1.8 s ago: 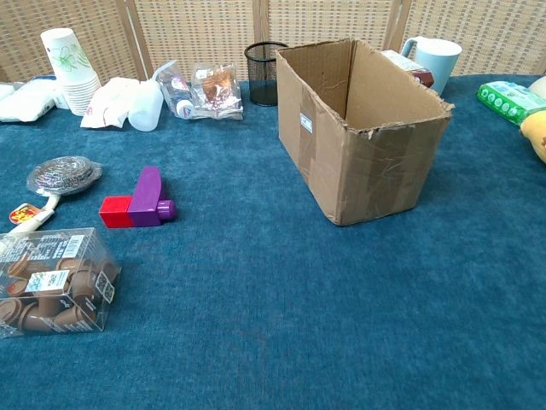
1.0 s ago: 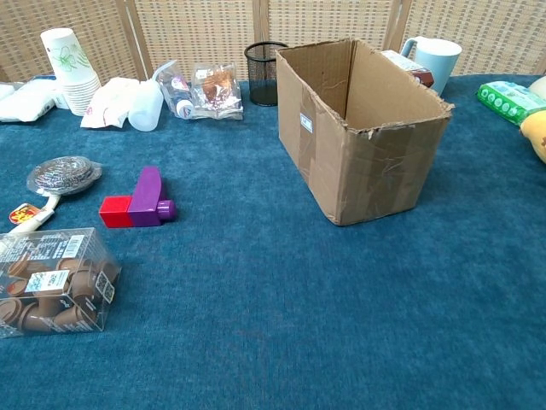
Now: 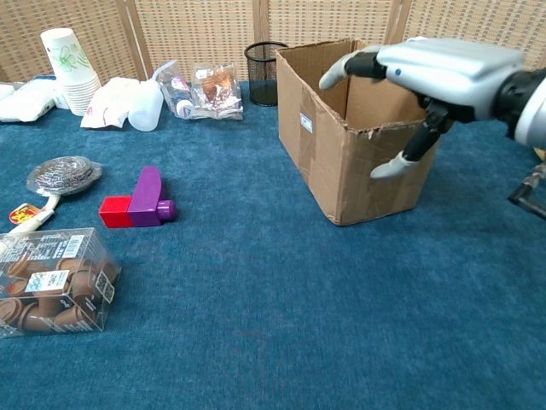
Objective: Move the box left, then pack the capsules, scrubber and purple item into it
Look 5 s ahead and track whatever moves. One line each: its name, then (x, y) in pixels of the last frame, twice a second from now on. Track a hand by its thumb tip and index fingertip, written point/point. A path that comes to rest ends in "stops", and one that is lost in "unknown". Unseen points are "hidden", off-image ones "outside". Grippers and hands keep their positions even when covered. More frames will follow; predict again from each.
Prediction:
open cardboard box: (358, 130) (366, 129) (374, 129) (373, 131) (335, 132) (281, 130) (259, 135) (256, 148) (229, 159) stops
right robot hand: (373, 174)/(322, 85) (375, 171)/(348, 116) (378, 171)/(369, 143) (372, 178)/(357, 146) (333, 173)/(307, 138) (274, 166)/(247, 131) (247, 171)/(223, 138) (240, 189)/(218, 156) (208, 206)/(186, 171) (220, 231)/(166, 167) (294, 142)/(227, 7)

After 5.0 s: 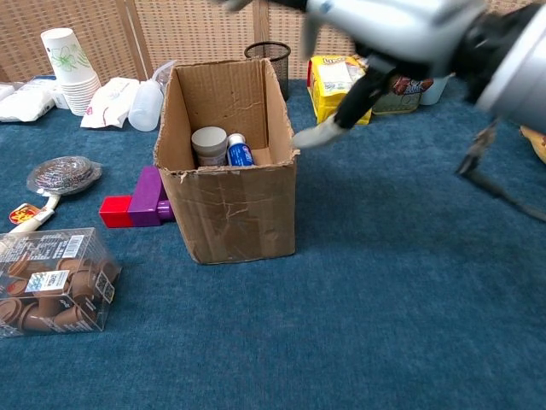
clear pack of brown capsules: (51, 283) (51, 283) (51, 283) (51, 283) (51, 283) (48, 285) (23, 167) (47, 31) (135, 24) (174, 50) (197, 52)
right robot hand: (294, 142)/(227, 7) (544, 179)/(499, 79) outside outside outside outside outside outside outside outside outside
left robot hand: outside outside outside outside outside (25, 332)/(96, 227) (6, 202)/(42, 116) outside (102, 53)/(186, 4) (139, 70)/(231, 31) (161, 72)/(254, 38)

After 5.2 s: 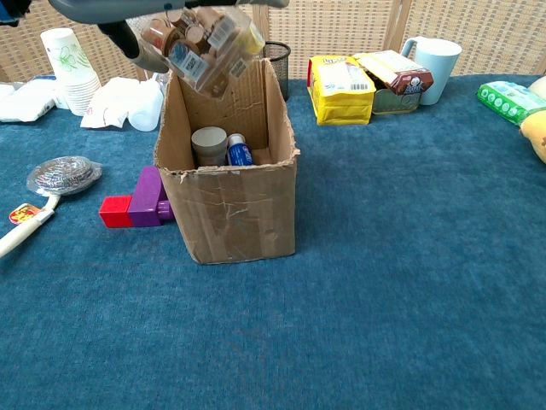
clear pack of brown capsules: (202, 47) (237, 147) (237, 164) stops
steel wool scrubber with white handle: (49, 198) (49, 198) (49, 198) (49, 198) (49, 198) (49, 199) (49, 202) (40, 159) (62, 78) (139, 52) (201, 83)
left robot hand: (165, 68)/(258, 36) (174, 66)/(286, 0) (81, 85)/(168, 11) (8, 152)/(76, 66) (29, 196)/(86, 123) (45, 209)/(98, 139) (57, 206)/(90, 161) (49, 160)/(79, 112) (83, 71)/(111, 20) (160, 42)/(182, 6) (216, 78)/(232, 19)

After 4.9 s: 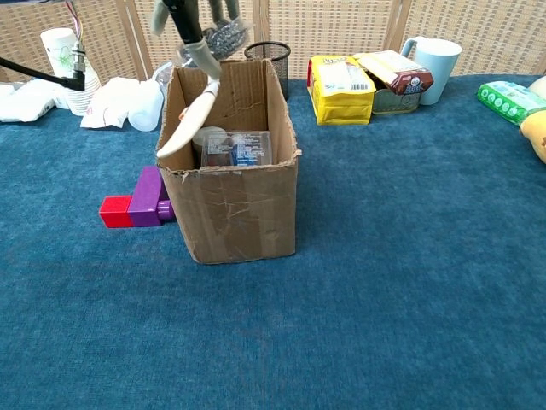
steel wool scrubber with white handle: (203, 80) (197, 92) (212, 108) stops
purple and red toy block: (139, 202) (139, 202) (139, 202) (139, 202) (139, 202) (139, 202) (139, 202) (137, 204) (116, 196) (87, 158) (109, 72)
left robot hand: (218, 74)/(235, 19) (210, 87)/(223, 20) (206, 55)/(235, 0) (78, 92)/(127, 0) (37, 179)/(112, 100) (48, 226)/(139, 163) (79, 225)/(165, 166) (93, 233)/(169, 185) (98, 223)/(151, 185) (81, 188)/(125, 145) (109, 108)/(149, 50)

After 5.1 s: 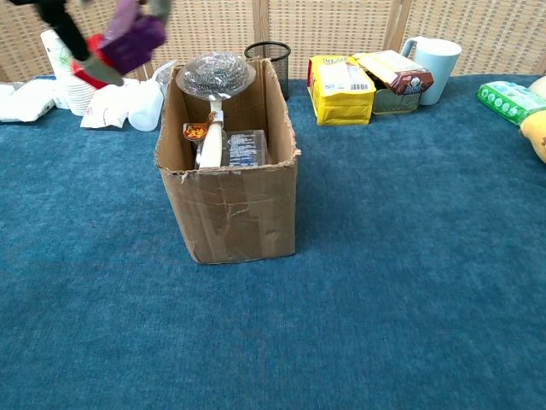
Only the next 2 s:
purple and red toy block: (119, 44) (201, 86) (237, 135) (244, 145) (244, 145)
left robot hand: (120, 82)/(160, 19) (200, 125)/(243, 67) (195, 130)/(280, 41) (104, 96)/(187, 7) outside

